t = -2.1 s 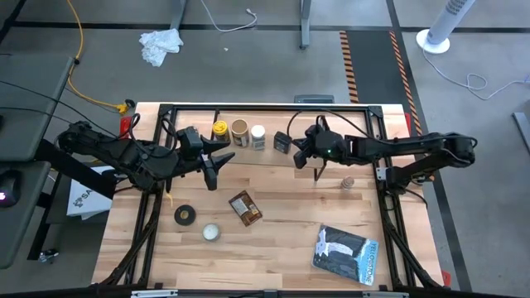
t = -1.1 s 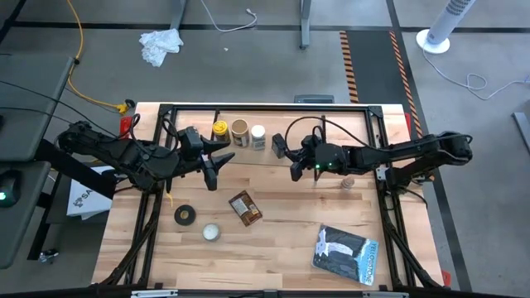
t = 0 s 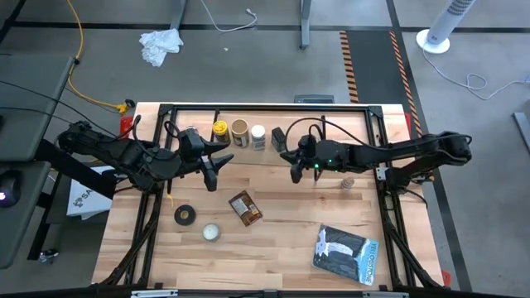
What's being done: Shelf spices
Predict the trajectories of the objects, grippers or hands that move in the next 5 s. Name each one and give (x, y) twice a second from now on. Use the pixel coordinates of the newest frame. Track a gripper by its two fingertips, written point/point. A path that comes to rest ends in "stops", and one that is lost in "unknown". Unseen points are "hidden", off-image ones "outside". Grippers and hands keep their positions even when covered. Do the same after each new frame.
robot's right gripper: (279, 154)/(279, 154) (288, 140)/(288, 140) (284, 144)/(284, 144) (282, 147)/(282, 147) (278, 150)/(278, 150) (291, 161)/(291, 161) (342, 207)/(342, 203) (344, 198)/(349, 182) (346, 196)/(350, 181) (341, 189)/(347, 175) (334, 187)/(342, 173)

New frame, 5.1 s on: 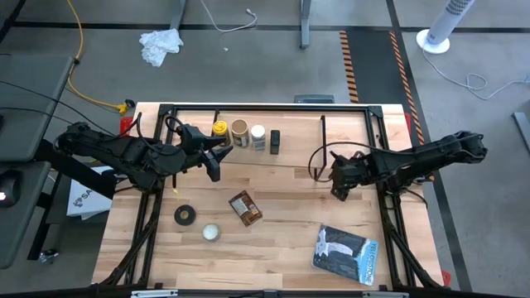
small clear shaker: hidden (347, 184) (347, 184) hidden hidden hidden hidden hidden hidden hidden (296, 146)
robot's left gripper: (227, 138)/(233, 146) (227, 139)/(233, 147) (227, 140)/(233, 147) (228, 141)/(234, 149) (224, 142)/(230, 150) (223, 142)/(229, 151) (223, 144)/(229, 153) (224, 145)/(229, 153) (223, 153)/(228, 163) (219, 200)/(219, 212) (227, 218)/(226, 233)
robot's right gripper: (333, 185)/(342, 171) (338, 180)/(351, 173) (338, 182)/(352, 176) (344, 184)/(350, 180) (338, 159)/(345, 154) (299, 145)/(304, 138) (293, 149)/(297, 139) (294, 152)/(299, 139) (288, 139)/(292, 125) (281, 178)/(282, 163) (305, 195)/(308, 179)

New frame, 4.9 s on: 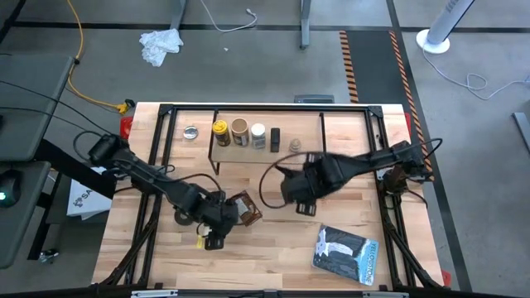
brown spice pouch: (245, 208) (245, 208) (245, 208) (248, 209) (251, 206) (249, 193) (262, 192) (270, 193) (278, 185) (281, 182) (293, 164)
robot's left gripper: (226, 220)/(225, 234) (226, 208)/(221, 222) (233, 199)/(225, 210) (236, 201)/(230, 210) (234, 205)/(234, 205) (222, 191)/(222, 191) (249, 175)/(249, 175) (258, 177)/(258, 177) (265, 168)/(265, 168) (242, 173)/(241, 176) (234, 165)/(238, 174)
robot's right gripper: (300, 192)/(303, 176) (328, 206)/(333, 192) (325, 216)/(334, 205) (323, 211)/(333, 202) (319, 206)/(329, 197) (280, 199)/(284, 188) (275, 185)/(274, 180) (274, 186)/(276, 180) (274, 185)/(274, 183) (278, 185)/(278, 185) (291, 165)/(291, 165)

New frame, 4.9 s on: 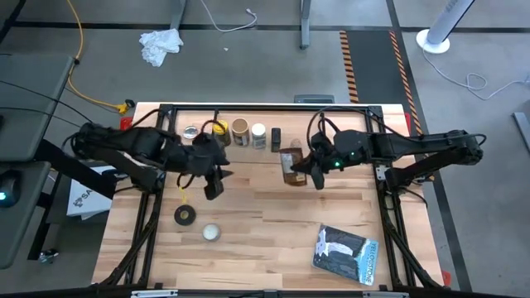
brown spice pouch: (293, 166) (291, 159) (288, 162) (282, 166) (287, 151) (295, 137) (296, 126) (296, 126) (296, 126) (293, 135) (287, 145)
yellow-lidded spice jar: (221, 133) (221, 133) (221, 133) (221, 133) (221, 133) (221, 133) (221, 133) (222, 133) (238, 135) (241, 136) hidden
tan-lidded canister: (240, 132) (240, 132) (240, 132) (240, 132) (240, 132) (240, 132) (240, 132) (240, 132) (254, 132) stops
white-capped spice bottle: (258, 136) (258, 136) (258, 136) (258, 136) (258, 136) (258, 136) (258, 136) (258, 136) (268, 137) stops
robot's left gripper: (229, 165)/(232, 174) (262, 142)/(265, 149) (267, 142)/(265, 150) (273, 150)/(270, 160) (248, 140)/(250, 151) (192, 130)/(196, 132) (213, 130)/(213, 130) (215, 128)/(215, 128) (233, 131)/(233, 131) (221, 119)/(221, 119) (254, 138)/(255, 147)
robot's right gripper: (290, 169)/(290, 169) (288, 156)/(288, 156) (287, 162)/(287, 162) (281, 166)/(281, 166) (284, 154)/(284, 154) (292, 137)/(292, 137) (293, 126)/(293, 126) (294, 125)/(294, 125) (294, 125)/(294, 125) (292, 133)/(292, 133) (279, 160)/(279, 160)

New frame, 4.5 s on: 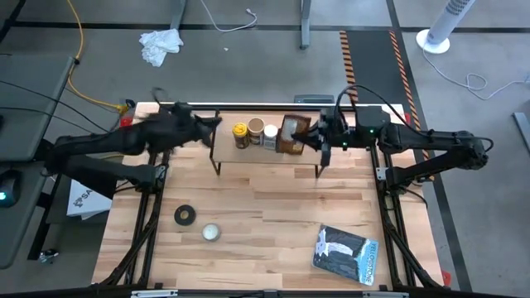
brown spice pouch: (293, 135) (287, 145) (280, 155) (264, 148) (244, 137) (217, 130) (217, 129) (220, 131) stops
robot's left gripper: (221, 119)/(221, 119) (254, 138)/(255, 147) (272, 142)/(273, 155) (280, 144)/(281, 153) (231, 123)/(231, 123) (210, 125)/(211, 126) (217, 123)/(218, 123) (221, 123)/(222, 123) (221, 123)/(228, 125) (216, 115)/(227, 119) (215, 101)/(224, 109)
robot's right gripper: (292, 133)/(292, 133) (279, 160)/(279, 160) (277, 156)/(277, 156) (277, 159)/(277, 159) (284, 168)/(282, 158) (282, 162)/(284, 150) (283, 161)/(285, 150) (283, 161)/(286, 147) (283, 161)/(286, 147) (283, 160)/(286, 146) (292, 143)/(295, 130)

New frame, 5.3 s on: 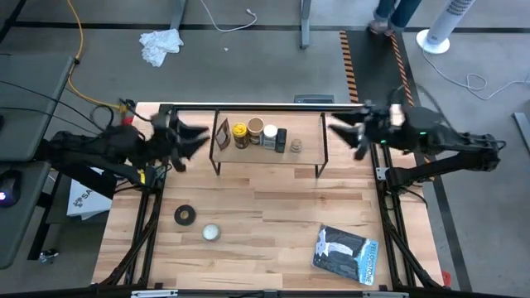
robot's left gripper: (209, 126)/(210, 134) (219, 176)/(219, 178) (214, 180)/(214, 181) (216, 167)/(216, 167) stops
robot's right gripper: (323, 128)/(326, 117) (346, 106)/(350, 101) (344, 118)/(346, 117) (347, 139)/(347, 139) (327, 154)/(327, 154) (326, 158)/(326, 158) (325, 169)/(325, 169) (324, 176)/(324, 176) (323, 162)/(323, 162) (322, 170)/(322, 170) (323, 170)/(323, 170)

